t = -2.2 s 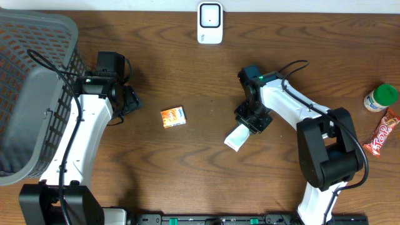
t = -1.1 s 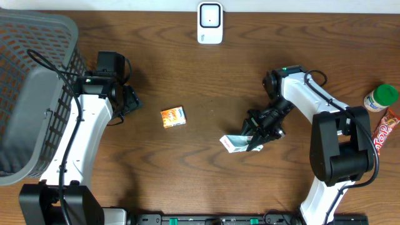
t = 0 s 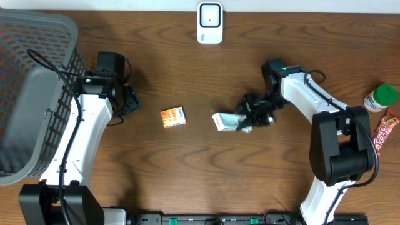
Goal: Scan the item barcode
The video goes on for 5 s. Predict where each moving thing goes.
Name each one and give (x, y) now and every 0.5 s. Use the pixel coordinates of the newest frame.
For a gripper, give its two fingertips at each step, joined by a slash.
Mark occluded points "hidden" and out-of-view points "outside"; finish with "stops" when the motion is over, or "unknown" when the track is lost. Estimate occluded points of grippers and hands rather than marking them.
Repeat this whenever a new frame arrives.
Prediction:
white and green box: (232, 122) (222, 102) (207, 62) (209, 34) (211, 18) (210, 6) (221, 25) (293, 58) (336, 90) (340, 122) (349, 130)
robot's right gripper: (233, 118)/(235, 126) (224, 91)/(228, 98) (204, 51)/(211, 55) (202, 24)/(210, 27) (217, 5)/(221, 10) outside/(219, 0) (220, 17)/(223, 22) (296, 44)/(306, 49) (349, 75)/(359, 82) (347, 114)/(357, 122) (347, 108)/(368, 130)

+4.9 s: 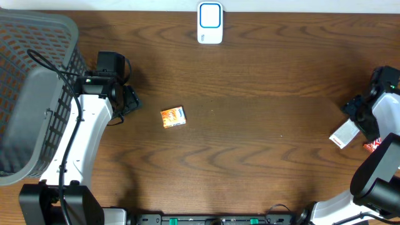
small orange packet: (173, 117) (173, 117) (173, 117) (173, 117) (173, 117) (173, 117) (173, 117) hidden (176, 120) (178, 122) (202, 121)
robot's left gripper: (104, 117)/(129, 104) (104, 117)/(129, 104) (103, 114)/(131, 99) (77, 107)/(111, 89) (73, 135)/(112, 120) (72, 137)/(111, 121) stops
robot's right gripper: (351, 113)/(371, 135) (273, 80)/(301, 94) (194, 97)/(222, 95) (180, 97)/(208, 93) (163, 109)/(190, 102) (163, 115)/(190, 107) (163, 120)/(188, 112) (172, 124)/(187, 119) (167, 123)/(191, 114) (172, 123)/(186, 117) (190, 121)/(204, 115)

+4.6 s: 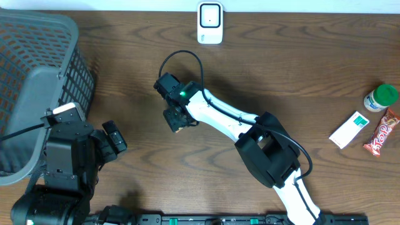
small orange packet: (179, 122) (208, 121) (221, 118) (220, 116) (214, 104) (207, 61) (207, 13) (209, 12) (210, 11) hidden (331, 78)
robot's right gripper: (174, 125)/(187, 119) (196, 120)/(211, 115) (213, 120)/(231, 118) (208, 119)/(227, 119) (201, 106)/(216, 106) (198, 58)/(214, 56) (202, 16)/(217, 14) (205, 9)/(220, 8) (207, 12)/(222, 11) (223, 24)/(238, 22) (303, 67)/(319, 70)

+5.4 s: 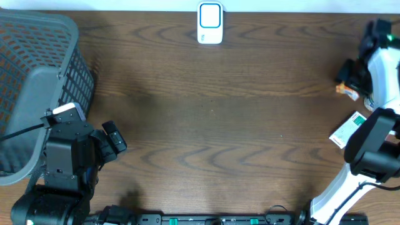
small orange packet: (348, 90) (346, 97) (344, 104) stops
robot's left gripper: (72, 139)/(111, 124) (72, 139)/(111, 124) (71, 135)/(110, 119) (16, 56)/(59, 30) outside/(53, 59) outside/(12, 146) outside/(21, 195) outside/(29, 201) stops
robot's right gripper: (343, 84)/(360, 93) (340, 91)/(367, 108) (370, 1)/(399, 25) outside outside (390, 73)/outside outside (378, 181)/outside (377, 158)/outside (328, 106)/(360, 114) (313, 113)/(340, 123)

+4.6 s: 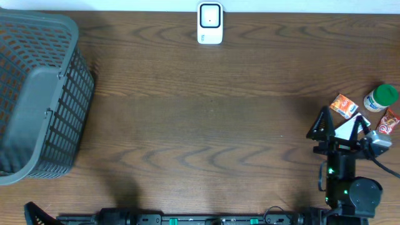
robot's left gripper: outside/(29, 200) outside/(29, 200) outside/(37, 186) (61, 157)/(81, 136) (73, 149)/(98, 130) (93, 140)/(123, 130) (94, 138)/(125, 129) (96, 133)/(127, 125) (99, 132)/(130, 125) stops
robot's right gripper: (324, 107)/(356, 116) (311, 115)/(337, 125) (304, 126)/(327, 139) (304, 126)/(327, 140) (304, 126)/(327, 140) (304, 126)/(327, 140) (304, 126)/(327, 140) (304, 126)/(327, 140) (304, 126)/(327, 140) (306, 124)/(330, 137) (299, 124)/(330, 130)

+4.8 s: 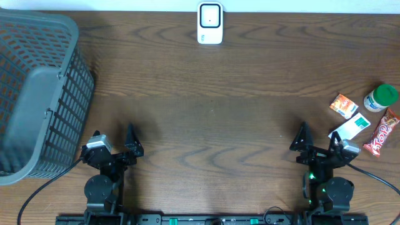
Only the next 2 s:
robot's right gripper: (304, 123)/(332, 132) (297, 125)/(329, 129) stops

